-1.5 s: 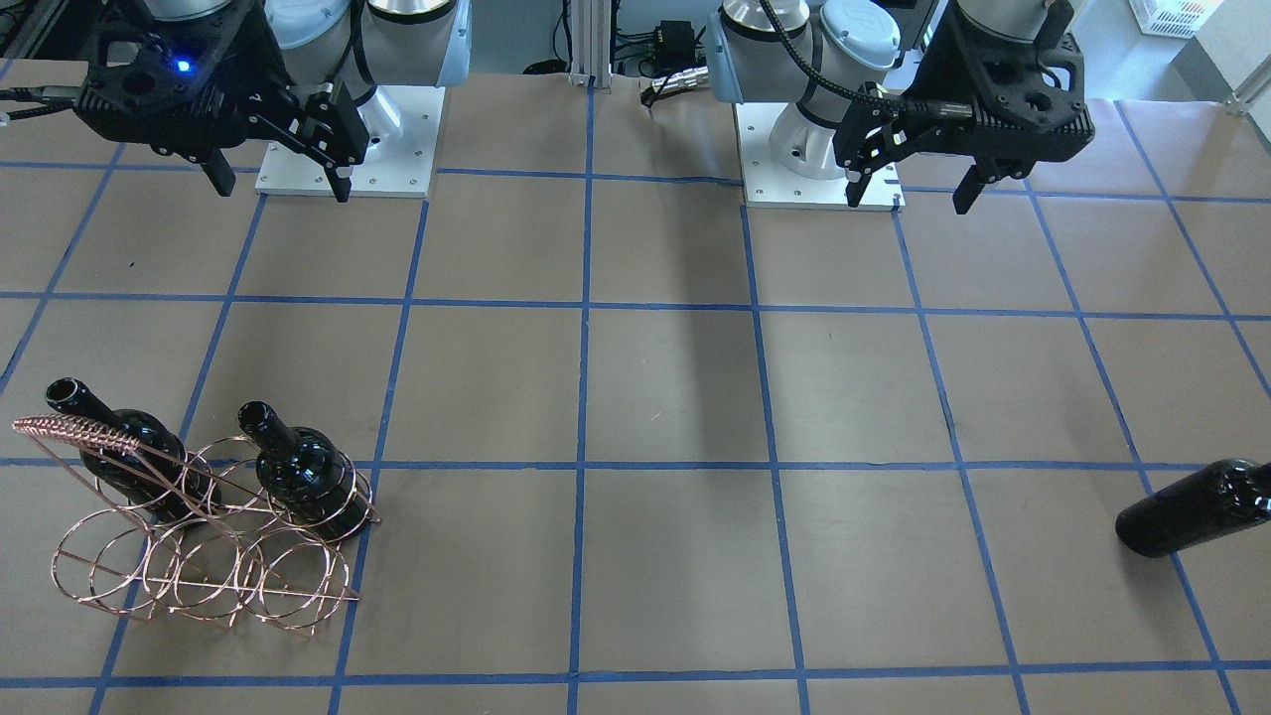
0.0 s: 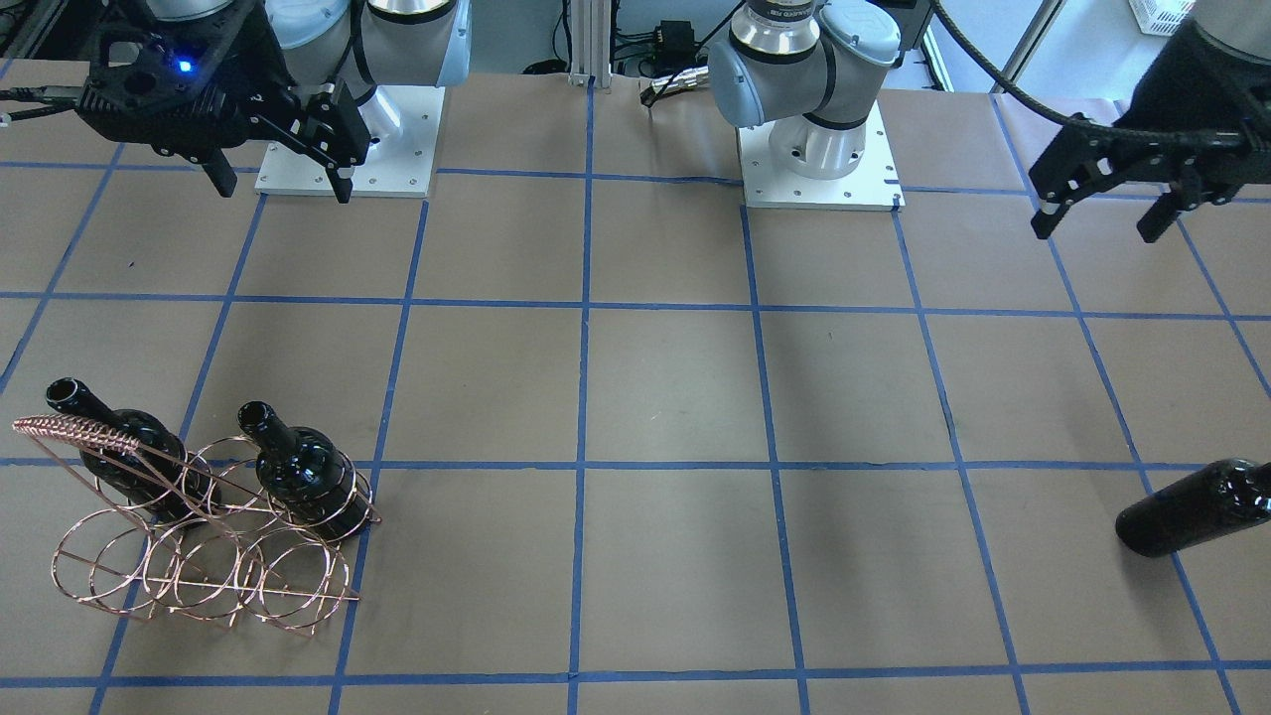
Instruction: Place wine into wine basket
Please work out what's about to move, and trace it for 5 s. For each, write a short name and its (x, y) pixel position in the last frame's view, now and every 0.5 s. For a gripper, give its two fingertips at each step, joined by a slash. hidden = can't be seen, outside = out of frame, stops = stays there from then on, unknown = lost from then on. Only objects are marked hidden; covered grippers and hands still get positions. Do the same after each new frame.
dark wine bottle: (1204, 506) (1204, 506) (1204, 506) (1204, 506) (1204, 506) (1204, 506) (1204, 506) (1204, 505) (1204, 503) (1133, 477) (998, 433)
robot's left gripper: (1142, 236)/(1043, 234) outside/(1185, 282) outside outside outside outside/(1269, 465) outside/(1261, 471) outside outside (1247, 447)/(1215, 446) (1101, 399)/(1071, 400)

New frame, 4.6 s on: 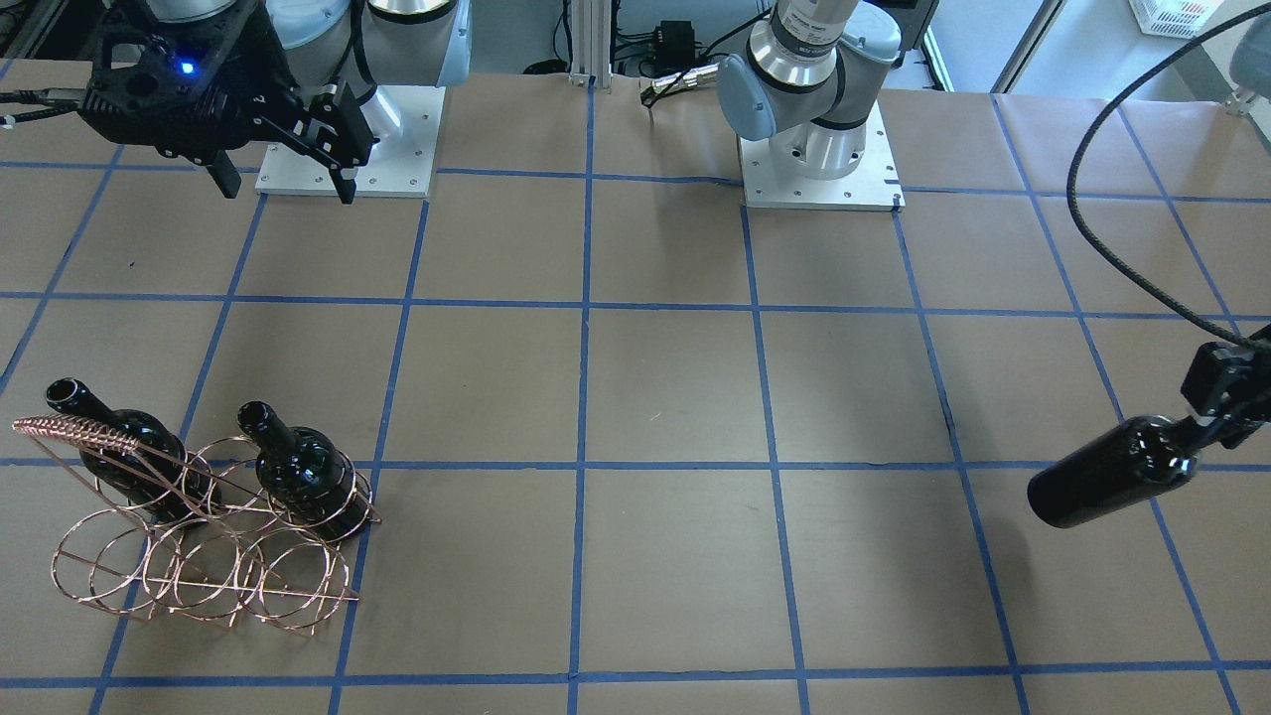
dark wine bottle: (1116, 471) (965, 422) (853, 397) (765, 386) (736, 380) (712, 375) (702, 370) (695, 357) stops
robot's left gripper: (1221, 439)/(1190, 438) (1063, 388)/(1034, 389) (897, 349)/(866, 349) (806, 353)/(775, 354) (758, 354)/(728, 354) (742, 349)/(713, 348) (736, 346)/(707, 345) (736, 334)/(704, 334) (762, 310)/(688, 309) (820, 267)/(729, 270) (944, 272)/(848, 276)
robot's right gripper: (347, 200)/(240, 194) (347, 200)/(239, 193) (348, 200)/(240, 193) (347, 200)/(239, 192) (348, 200)/(240, 192) (348, 199)/(241, 192) (348, 199)/(241, 192) (348, 199)/(241, 192) (350, 199)/(242, 192) (356, 205)/(250, 197) (438, 240)/(334, 225)

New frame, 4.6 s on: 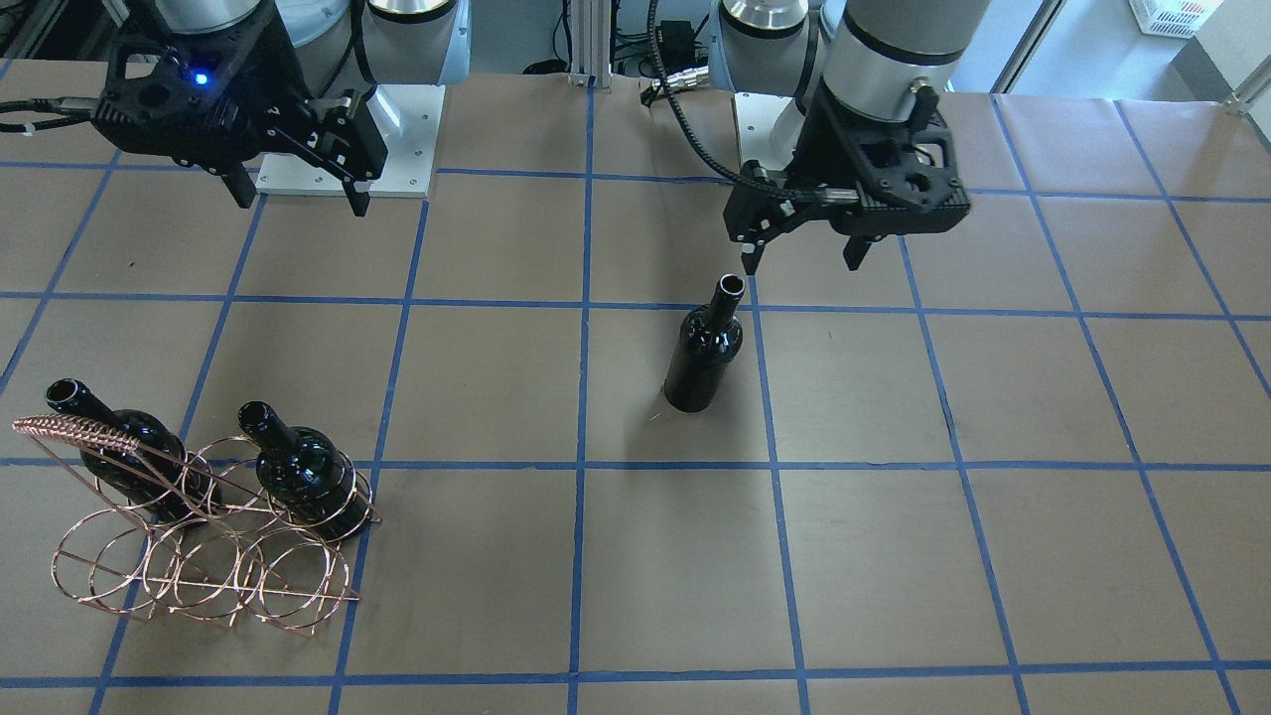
robot's left gripper: (844, 264)/(752, 268) (957, 272)/(861, 276) (962, 264)/(866, 266) (920, 257)/(823, 255) (938, 249)/(839, 250) (972, 243)/(871, 248) (1055, 233)/(951, 237) (1125, 221)/(1027, 230) (1136, 220)/(1039, 230) (1133, 221)/(1037, 231) (1125, 224)/(1030, 233)
robot's right gripper: (361, 211)/(255, 202) (471, 247)/(369, 231) (613, 232)/(516, 211) (697, 226)/(607, 205) (712, 243)/(624, 224) (723, 254)/(635, 235) (743, 278)/(658, 259) (742, 317)/(662, 300) (740, 323)/(662, 306) (733, 317)/(675, 305) (718, 314)/(689, 308)

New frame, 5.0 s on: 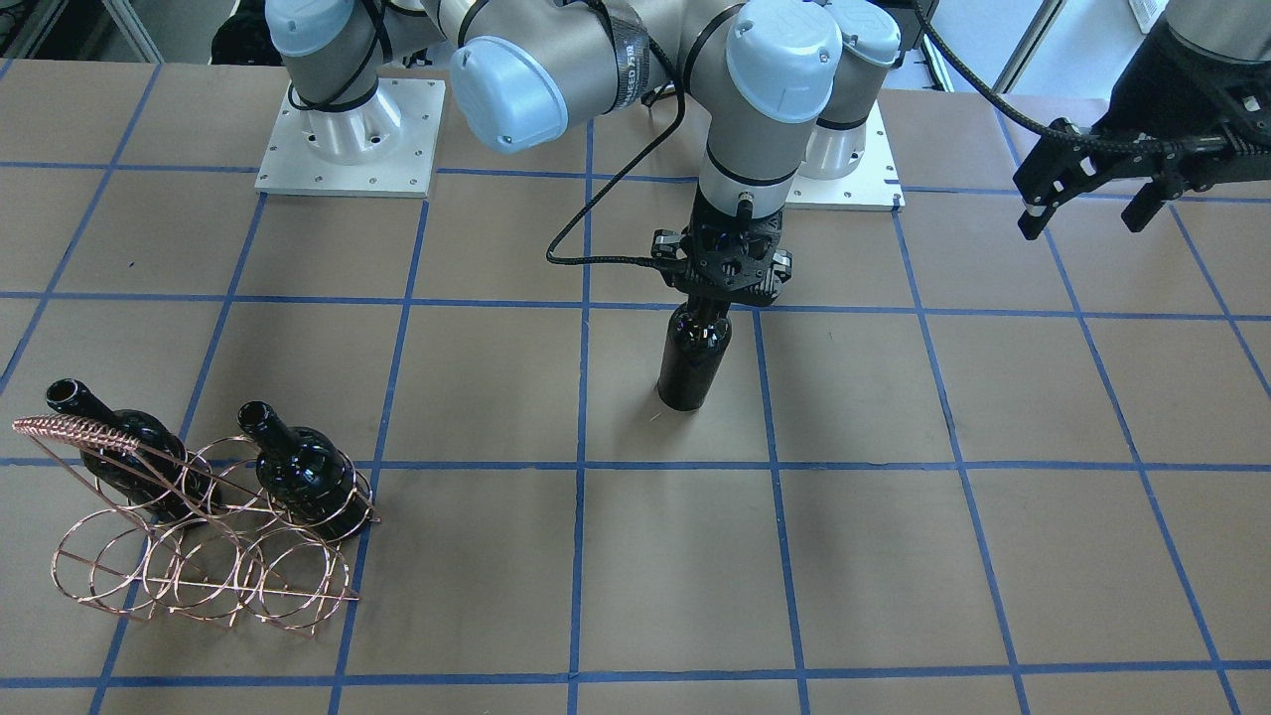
dark wine bottle: (695, 350) (552, 343) (408, 337) (265, 330) (226, 365) (195, 402) (171, 436) (184, 444) (195, 453) (205, 463) (214, 472)
robot's left gripper: (1124, 225)/(1029, 233) (1120, 227)/(1025, 234) (1070, 231)/(972, 234) (945, 231)/(845, 222) (904, 235)/(805, 221) (924, 267)/(820, 256) (927, 273)/(823, 264) (926, 272)/(823, 263) (927, 271)/(824, 263) (929, 272)/(826, 263) (945, 273)/(843, 266)
robot's right gripper: (718, 313)/(689, 308) (698, 297)/(669, 292) (507, 275)/(471, 271) (265, 270)/(224, 264) (138, 284)/(93, 279) (91, 367)/(44, 364) (117, 392)/(71, 390) (132, 403)/(88, 402) (149, 416)/(106, 416) (178, 445)/(139, 446) (190, 449)/(148, 450)

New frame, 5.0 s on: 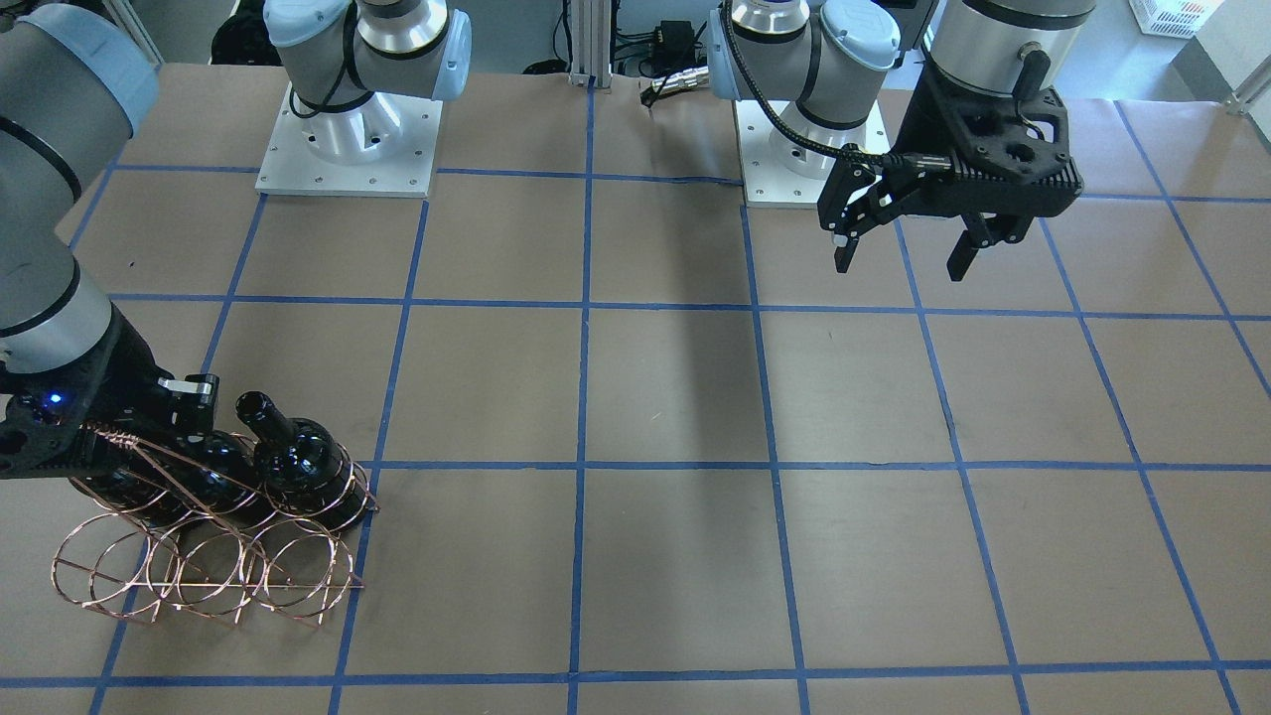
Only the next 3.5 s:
robot's right gripper: (190, 449)/(148, 450) (200, 404)/(84, 405) (225, 289)/(101, 287) (382, 222)/(263, 224) (403, 209)/(285, 209) (357, 186)/(241, 181) (350, 179)/(236, 174) (349, 180)/(234, 175)

